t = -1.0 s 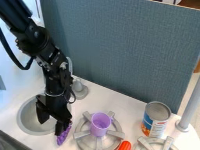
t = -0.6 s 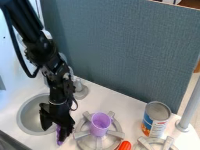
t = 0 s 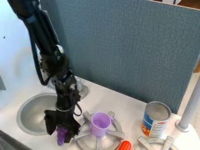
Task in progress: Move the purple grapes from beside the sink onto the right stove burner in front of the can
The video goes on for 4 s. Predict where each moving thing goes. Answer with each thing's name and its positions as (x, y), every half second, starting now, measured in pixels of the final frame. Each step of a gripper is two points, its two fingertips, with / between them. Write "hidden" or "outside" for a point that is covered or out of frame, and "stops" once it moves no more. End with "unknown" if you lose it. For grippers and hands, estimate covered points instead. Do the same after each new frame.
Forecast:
purple toy grapes: (63, 133) (60, 133) (68, 133) (94, 136) (120, 138) (142, 142) (152, 149) (153, 149) (158, 147)
black robot gripper: (50, 134)/(67, 143) (48, 133)/(63, 143) (59, 135)/(72, 143) (85, 137)/(97, 145) (111, 140)/(123, 148) (133, 143)/(145, 149) (141, 149)/(153, 149) (139, 147)/(153, 148) (133, 130)/(149, 140)

